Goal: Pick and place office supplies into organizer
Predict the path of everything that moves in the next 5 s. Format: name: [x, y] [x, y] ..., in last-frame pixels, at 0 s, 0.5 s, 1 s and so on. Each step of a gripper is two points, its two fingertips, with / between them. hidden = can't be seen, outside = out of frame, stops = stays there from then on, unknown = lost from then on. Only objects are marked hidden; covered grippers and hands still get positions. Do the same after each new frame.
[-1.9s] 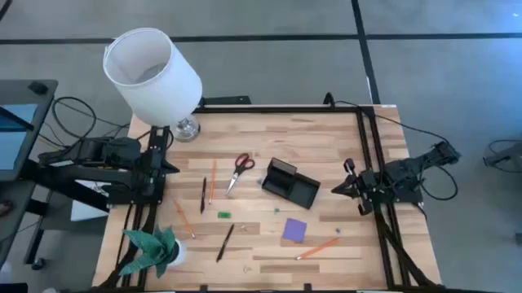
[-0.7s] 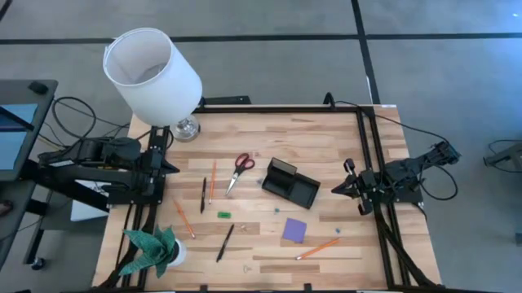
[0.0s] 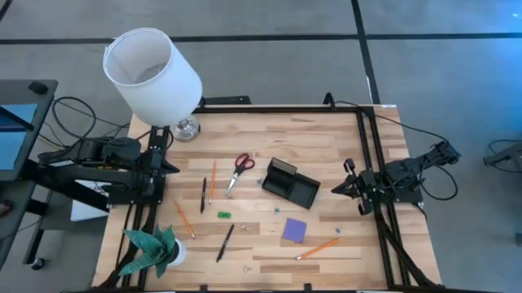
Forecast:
robot's right gripper: [331, 191]/[331, 191] [331, 191]/[331, 191] [331, 191]/[331, 191] [331, 191]/[331, 191] [331, 191]/[331, 191] [331, 191]/[331, 191] [331, 191]/[331, 191] [332, 190]/[332, 190] [332, 188]/[332, 187] [329, 187]/[328, 180] [325, 199]/[323, 190]

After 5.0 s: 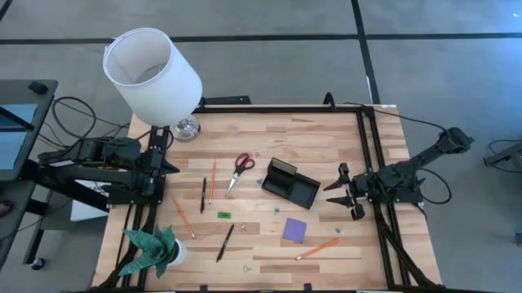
robot's left gripper: [180, 171]/[180, 171] [180, 171]/[180, 171] [181, 170]/[181, 170] [197, 150]/[197, 150] [228, 173]/[228, 174] [231, 167]/[232, 170] [243, 156]/[244, 159] [241, 154]/[243, 157] [241, 155]/[242, 157] [240, 154]/[241, 156] [240, 150]/[242, 152]
robot's right gripper: [325, 199]/[323, 190] [321, 194]/[319, 185] [320, 194]/[318, 186] [322, 192]/[321, 181] [323, 190]/[322, 179] [316, 186]/[316, 176] [312, 177]/[313, 167] stops

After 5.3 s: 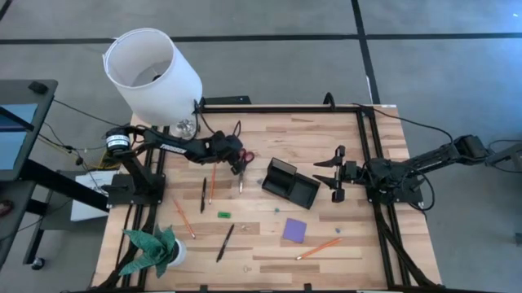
red-handled scissors: [243, 166] [243, 166] [240, 163] [239, 159] [246, 152] [264, 149] [284, 162] [295, 173] stops
robot's left gripper: [238, 149]/[240, 153] [237, 150]/[241, 154] [238, 150]/[241, 154] [239, 149]/[239, 149] [247, 133]/[247, 133] [263, 132]/[263, 132] [288, 142]/[288, 142] [292, 139]/[292, 139] [286, 130]/[286, 130] [261, 138]/[261, 138] [240, 137]/[240, 137]
robot's right gripper: [312, 175]/[313, 165] [312, 175]/[313, 165] [312, 175]/[313, 165] [312, 175]/[313, 165] [312, 175]/[313, 165] [312, 175]/[313, 165] [312, 175]/[313, 165] [312, 178]/[312, 168] [326, 203]/[323, 193] [334, 229]/[328, 219] [319, 244]/[314, 233]

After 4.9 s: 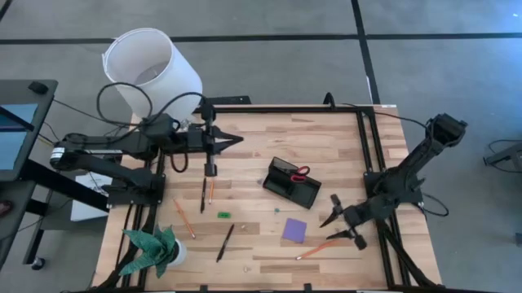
orange pencil: [212, 181] [212, 181] [212, 181] [212, 181] [212, 181] [212, 181] hidden [217, 191] hidden [238, 180] [246, 178]
robot's left gripper: [242, 138]/[242, 138] [241, 143]/[241, 149] [225, 160]/[228, 167] [219, 168]/[224, 174] [213, 173]/[219, 177] [207, 175]/[213, 178] [210, 176]/[215, 178] [215, 177]/[215, 177] [224, 176]/[224, 176] [240, 161]/[240, 161] [235, 179]/[237, 181]
robot's right gripper: [324, 240]/[319, 230] [298, 248]/[295, 238] [290, 237]/[288, 226] [286, 227]/[284, 217] stops

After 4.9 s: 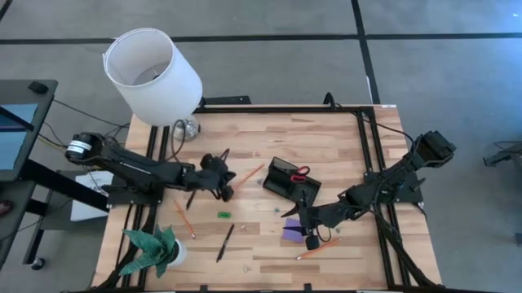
orange pencil: [246, 178] [246, 178] [246, 178] [246, 178] [246, 178] [246, 178] [245, 174] [247, 160] [251, 151] [247, 164] [266, 164]
robot's left gripper: [236, 174]/[236, 175] [226, 186]/[230, 192] [227, 190]/[230, 196] [226, 188]/[230, 194] [226, 190]/[229, 194] [230, 190]/[230, 190] [233, 185]/[233, 185] [229, 173]/[229, 173] [228, 162]/[228, 162] [222, 169]/[222, 169] [237, 165]/[237, 165]
robot's right gripper: [283, 228]/[281, 218] [283, 228]/[281, 217] [283, 228]/[281, 217] [283, 228]/[281, 217] [283, 228]/[281, 218] [283, 228]/[281, 218] [283, 228]/[281, 218] [282, 226]/[280, 216] [295, 216]/[293, 206] [304, 209]/[302, 199] [300, 198]/[300, 188]

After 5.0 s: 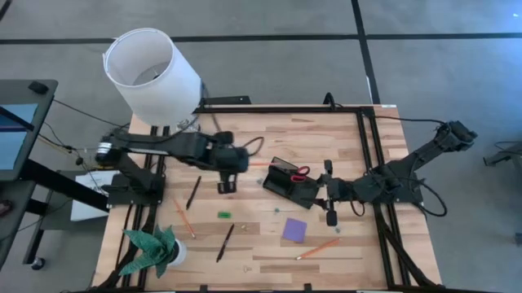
orange pencil: [266, 164] [271, 164] [271, 163] [271, 167] [271, 167] [271, 165] [270, 162] [272, 164] [276, 168] stops
robot's left gripper: [237, 165]/[237, 165] [246, 166]/[246, 166] [247, 159]/[247, 159] [247, 164]/[247, 164] [247, 166]/[247, 166] [245, 150]/[245, 150] [246, 147]/[246, 147] [246, 149]/[246, 149] [248, 147]/[248, 147] [249, 151]/[249, 151] [254, 155]/[254, 155]

